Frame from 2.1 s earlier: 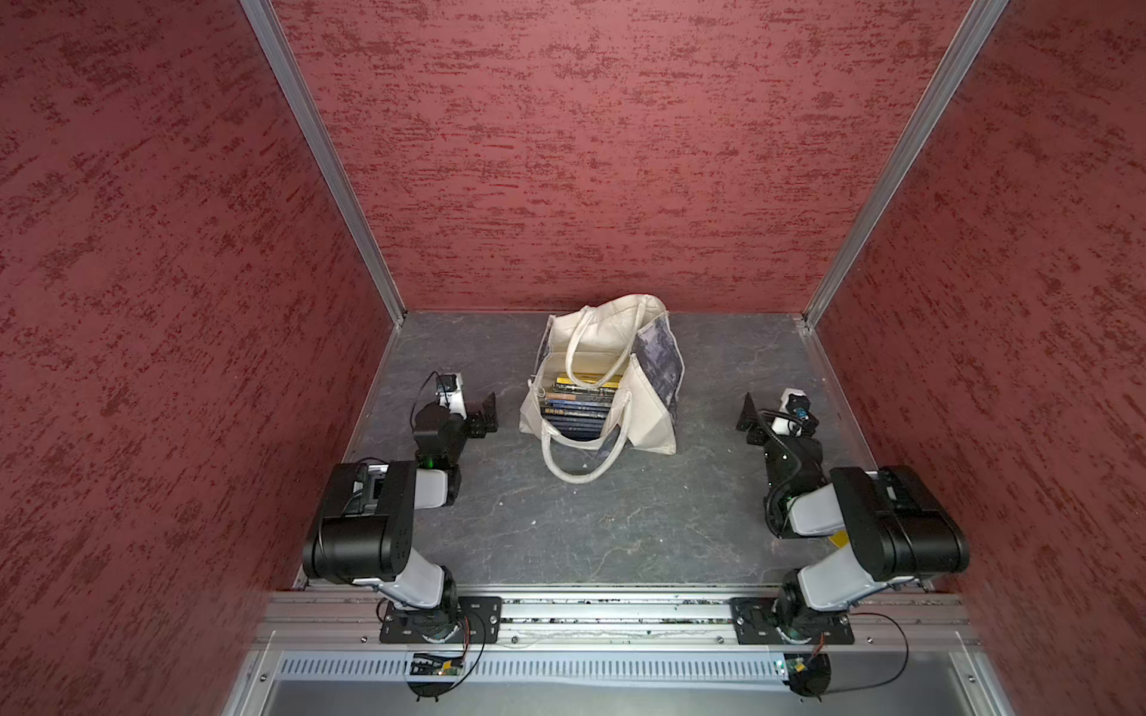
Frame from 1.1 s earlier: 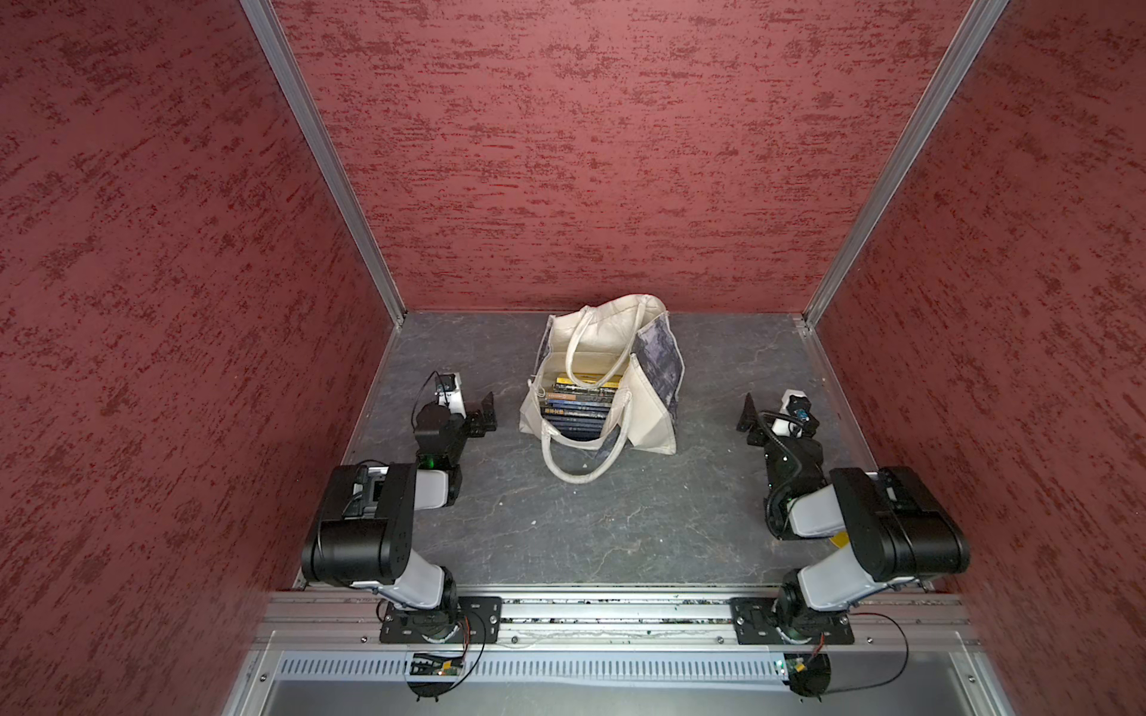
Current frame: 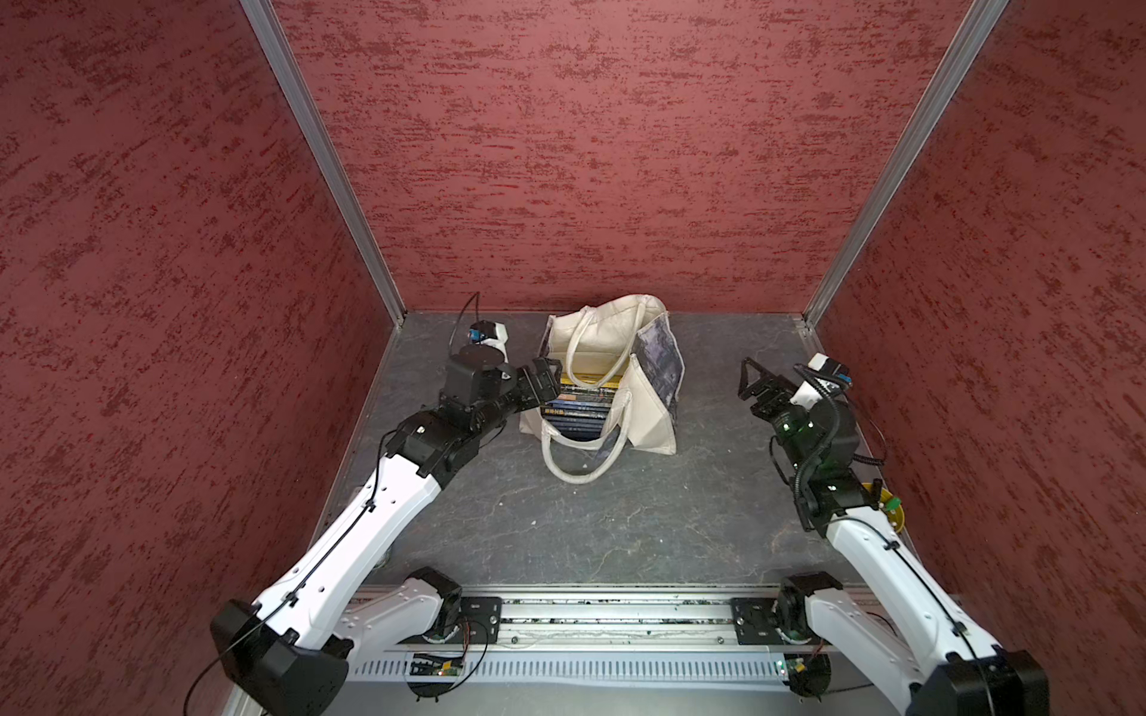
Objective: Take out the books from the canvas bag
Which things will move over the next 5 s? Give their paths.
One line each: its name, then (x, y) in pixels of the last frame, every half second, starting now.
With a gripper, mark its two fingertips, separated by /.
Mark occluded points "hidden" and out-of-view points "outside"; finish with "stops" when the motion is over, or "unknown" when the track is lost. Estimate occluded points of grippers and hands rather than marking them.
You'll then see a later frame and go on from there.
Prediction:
cream canvas tote bag: (605, 381) (605, 382) (604, 382) (603, 383) (603, 384) (602, 386) (602, 397) (604, 429) (606, 432) (609, 417) (614, 407)
yellow book: (587, 385) (587, 385) (587, 385) (587, 385) (587, 385) (588, 387) (598, 391) (613, 411) (615, 409) (614, 391) (616, 378)
black book with gold print: (582, 394) (582, 394) (582, 394) (582, 394) (582, 395) (584, 398) (593, 403) (606, 429) (609, 428) (608, 410) (608, 398)
stack of dark blue books: (577, 417) (577, 417) (577, 417) (577, 417) (578, 418) (581, 420) (588, 428) (601, 451) (606, 446) (605, 428) (604, 415)
robot's left gripper: (515, 377)/(557, 364) (497, 370)/(546, 362) (503, 372)/(538, 367) (524, 372)/(526, 372) (523, 378)/(525, 377) (521, 381)/(523, 381) (519, 398)/(521, 398) (531, 445)/(533, 444) (545, 449)/(546, 449) (543, 407)/(544, 406) (543, 412)/(545, 411)
robot's right gripper: (744, 360)/(774, 377) (687, 376)/(719, 386) (642, 360)/(678, 366) (619, 345)/(659, 353) (612, 351)/(650, 357) (634, 361)/(636, 361) (650, 378)/(651, 378) (658, 427)/(660, 427) (643, 438)/(644, 438) (641, 383)/(642, 383) (661, 380)/(672, 383)

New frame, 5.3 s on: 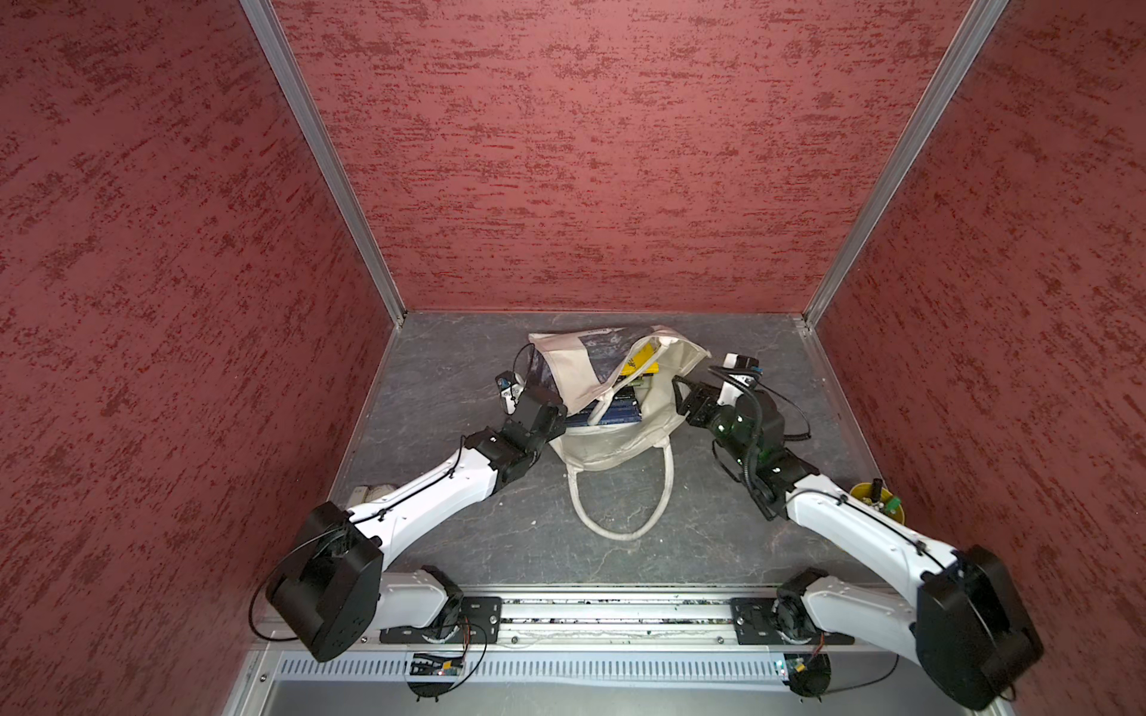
robot's right gripper: (674, 379)/(697, 385) (637, 414)/(657, 413) (596, 425)/(617, 419) (601, 407)/(603, 407) (615, 387)/(617, 387) (610, 379)/(612, 378) (606, 405)/(630, 394) (621, 455)/(656, 436) (617, 447)/(652, 432) (649, 429)/(658, 426) (659, 379)/(663, 377)

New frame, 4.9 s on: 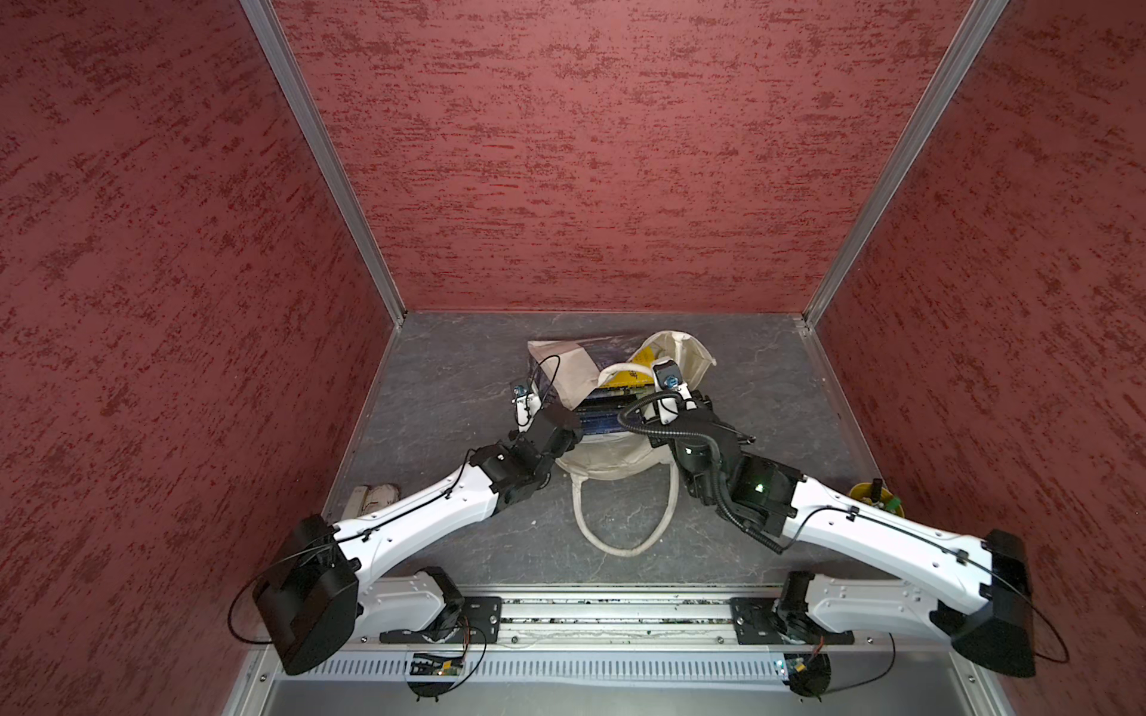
robot's left gripper: (547, 418)/(549, 418) (548, 416)/(550, 416) (548, 412)/(550, 411) (552, 407)/(553, 407) (552, 412)/(553, 412) (550, 413)/(552, 412) (540, 442)/(541, 441) (547, 428)/(548, 428) (561, 418)/(562, 418) stops
robot's right gripper: (656, 384)/(662, 381) (628, 347)/(632, 344) (614, 295)/(617, 292) (623, 271)/(626, 270) (622, 273)/(625, 273) (623, 278)/(626, 278) (684, 230)/(706, 232) (669, 282)/(704, 281) (652, 393)/(672, 393) (618, 417)/(629, 422) (609, 388)/(620, 395)

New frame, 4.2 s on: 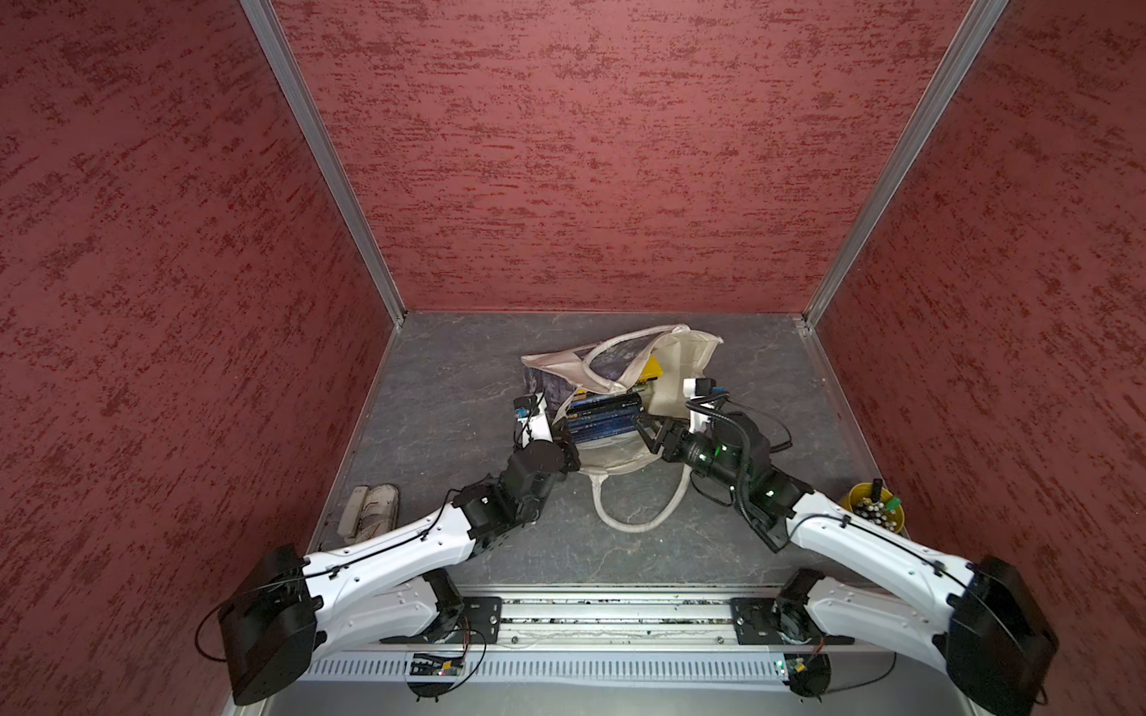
yellow book: (614, 372) (613, 374) (613, 375) (614, 379) (613, 378) (612, 375) (612, 373) (612, 372) (612, 380) (628, 381) (648, 362)
robot's right gripper: (632, 417)/(646, 419) (617, 401)/(628, 408) (612, 384)/(623, 392) (617, 376)/(626, 385) (618, 383)/(627, 391) (616, 373)/(624, 381) (610, 357)/(617, 365) (608, 360)/(609, 361) (612, 370)/(615, 371) (631, 380)/(635, 380) (651, 374)/(655, 374)

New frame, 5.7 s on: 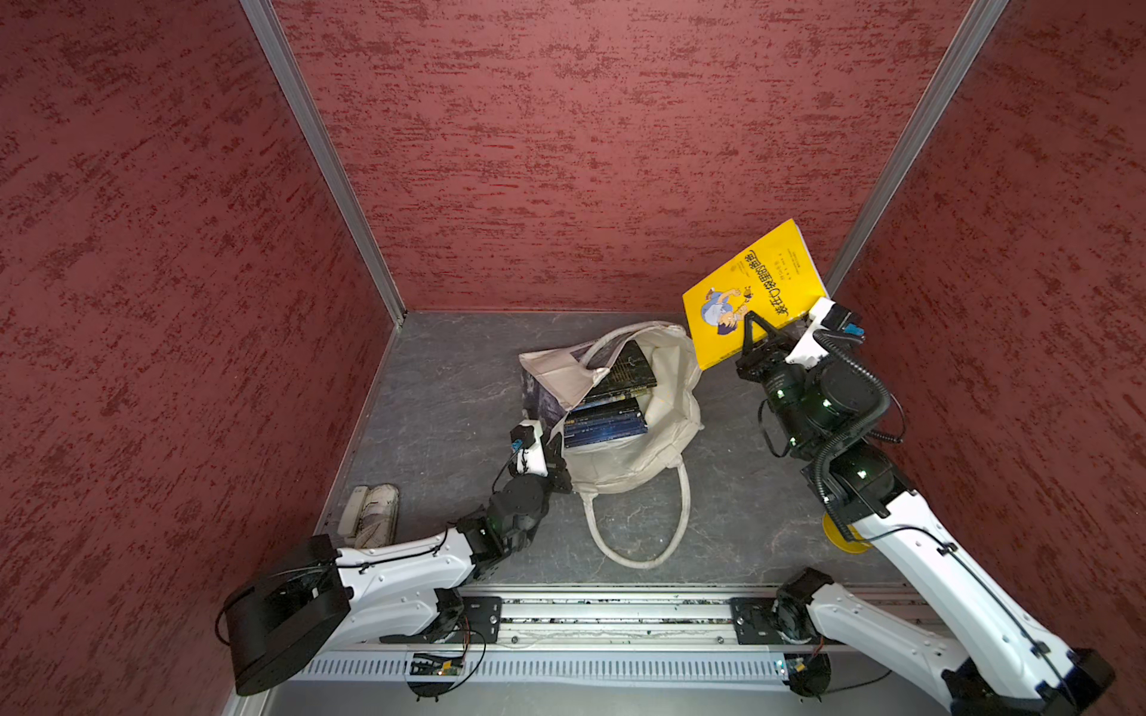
yellow book: (756, 295) (783, 330) (773, 375) (747, 398) (743, 403) stops
robot's right gripper: (749, 315)/(753, 316) (784, 335)/(788, 337) (763, 387)/(765, 390) (747, 403)/(748, 406) (744, 407)/(746, 413) (741, 392)/(750, 417) (743, 387)/(756, 419) (683, 384)/(701, 404) (612, 407)/(632, 418) (589, 400)/(606, 410) (595, 389)/(608, 401)

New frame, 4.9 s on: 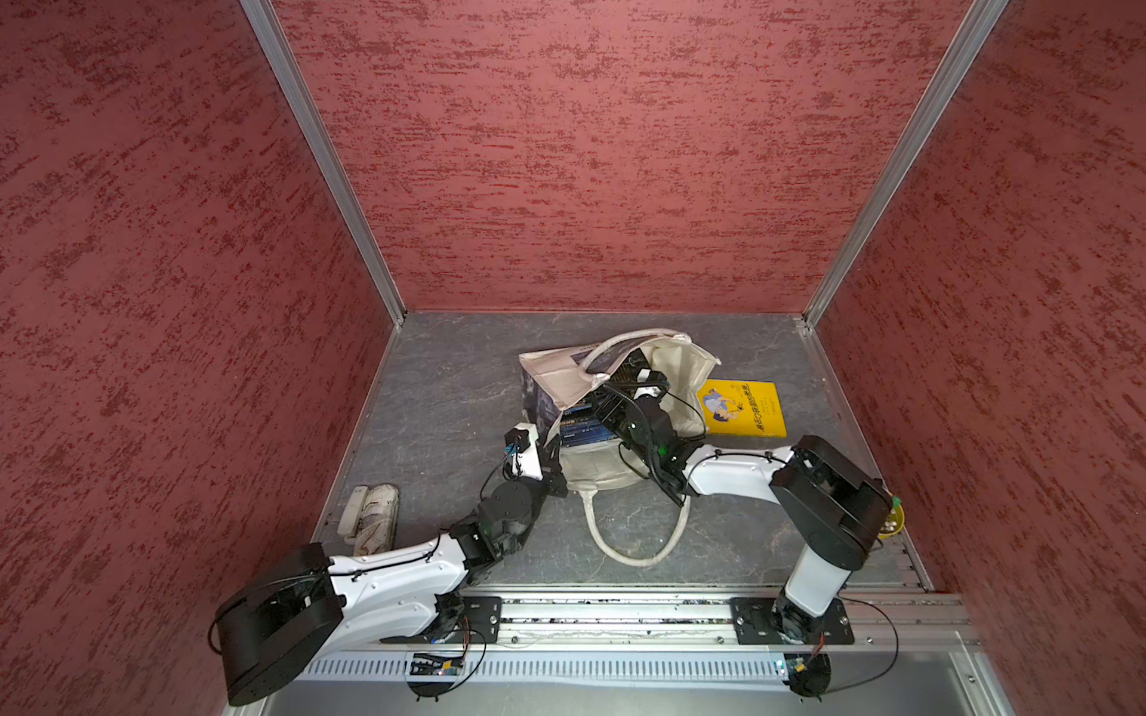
black book with gold print: (607, 381) (606, 380) (605, 378) (605, 378) (605, 378) (615, 378) (627, 382) (645, 380) (698, 349) (775, 351) (781, 379)
robot's right gripper: (594, 389)/(608, 400) (601, 387)/(612, 398) (599, 373)/(606, 379) (590, 362)/(598, 369) (595, 365)/(597, 367) (611, 376)/(614, 378) (620, 389)/(623, 391) (632, 393)/(635, 394) (689, 377)/(692, 377) (754, 376)/(757, 378) (762, 399)/(766, 402)

